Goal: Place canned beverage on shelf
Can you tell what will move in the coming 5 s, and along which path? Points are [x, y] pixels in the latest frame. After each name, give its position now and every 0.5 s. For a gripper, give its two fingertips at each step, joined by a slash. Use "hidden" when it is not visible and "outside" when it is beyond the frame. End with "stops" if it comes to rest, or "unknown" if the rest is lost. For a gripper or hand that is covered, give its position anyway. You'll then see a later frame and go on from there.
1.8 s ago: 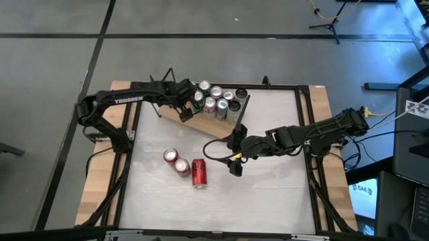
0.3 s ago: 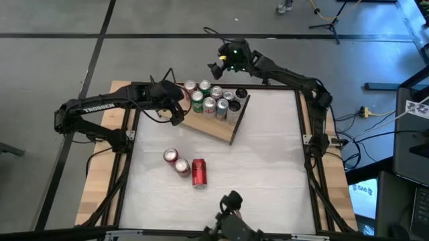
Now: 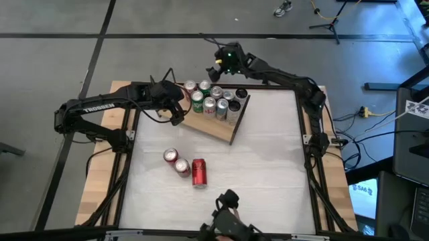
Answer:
robot's left gripper: [179, 97]/[187, 111] [179, 97]/[187, 111] [180, 96]/[187, 111] [180, 96]/[187, 111] [180, 96]/[187, 111] [182, 101]/[188, 115] [174, 117]/[181, 130] [168, 129]/[178, 139] [166, 141]/[179, 151] [164, 149]/[177, 158] [165, 151]/[177, 160]
robot's right gripper: [207, 68]/[217, 59] [207, 75]/[216, 66] [207, 78]/[216, 68] [205, 83]/[212, 72] [206, 84]/[213, 73] [208, 75]/[215, 63] [202, 95]/[205, 80] [198, 116]/[198, 99] [199, 124]/[197, 107] stops

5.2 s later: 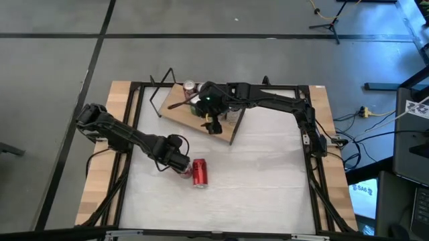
red soda can: [172, 159] [175, 154] [178, 149] [183, 146] [191, 146] [199, 146] [210, 148] [223, 153] [227, 151] stops
robot's left gripper: [165, 151]/[176, 160] [169, 147]/[177, 157] [173, 138]/[177, 150] [183, 135]/[183, 147] [190, 135]/[189, 147] [196, 137]/[194, 149] [207, 139]/[204, 151] [219, 142]/[215, 156] [226, 141]/[221, 155] [227, 138]/[223, 152] [226, 133]/[223, 151]
robot's right gripper: [201, 125]/[199, 108] [213, 129]/[210, 113] [216, 138]/[213, 123] [229, 156]/[224, 141] [235, 153]/[231, 137] [224, 142]/[224, 126] [219, 146]/[218, 131] [224, 154]/[222, 140] [229, 162]/[225, 149] stops

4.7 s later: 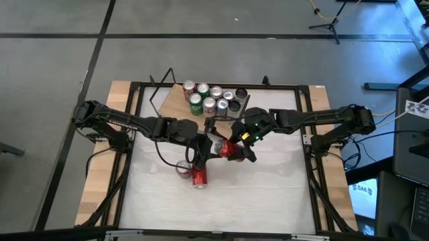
red soda can: [229, 150] [228, 147] [227, 145] [227, 143] [227, 143] [227, 144] [227, 144] [226, 146] [220, 147] [196, 131] [179, 114]
robot's left gripper: [227, 137]/[223, 152] [225, 133]/[223, 150] [223, 132]/[225, 148] [224, 131]/[226, 146] [224, 133]/[225, 147] [224, 134]/[225, 147] [224, 134]/[225, 147] [224, 134]/[225, 147] [219, 138]/[219, 151] [190, 119]/[191, 132] [177, 102]/[180, 114]
robot's right gripper: [228, 160]/[225, 150] [227, 158]/[225, 147] [225, 155]/[224, 144] [224, 152]/[223, 140] [223, 152]/[223, 140] [223, 152]/[222, 140] [224, 153]/[223, 141] [224, 155]/[223, 140] [228, 150]/[226, 133] [229, 145]/[228, 128] [228, 145]/[228, 128]

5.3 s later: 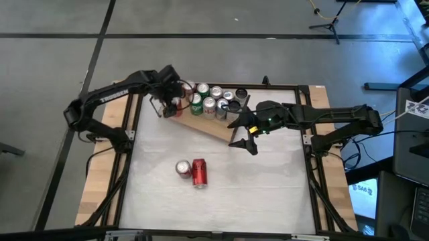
red soda can: [175, 107] [176, 99] [176, 96] stops
robot's left gripper: [175, 97]/[177, 109] [176, 90]/[179, 101] [174, 87]/[177, 99] [175, 86]/[179, 98] [175, 85]/[179, 99] [174, 84]/[179, 98] [171, 79]/[176, 94] [171, 79]/[177, 94] [172, 84]/[178, 99] [167, 101]/[172, 110] [169, 111]/[172, 115]

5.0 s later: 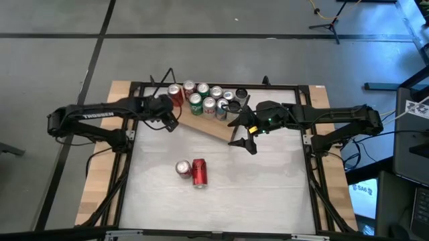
robot's left gripper: [169, 111]/[172, 115] [175, 106]/[175, 107] [175, 102]/[175, 102] [174, 100]/[174, 100] [178, 105]/[178, 105] [176, 109]/[176, 109] [185, 116]/[185, 116] [184, 110]/[184, 110] [177, 107]/[177, 107] [174, 101]/[174, 101] [175, 98]/[175, 98]

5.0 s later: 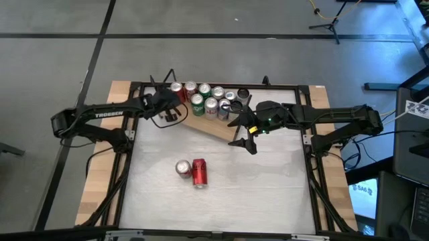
robot's left gripper: [175, 98]/[175, 98] [177, 95]/[177, 95] [183, 99]/[183, 99] [193, 114]/[193, 114] [194, 124]/[195, 131] [183, 129]/[183, 137] [181, 145]/[180, 152] [182, 143]/[181, 149] [183, 139]/[183, 152] [190, 143]/[186, 158] [194, 144]/[192, 162]
robot's right gripper: [228, 144]/[228, 127] [228, 144]/[228, 127] [228, 144]/[228, 127] [228, 143]/[227, 127] [226, 143]/[224, 126] [213, 150]/[210, 133] stops

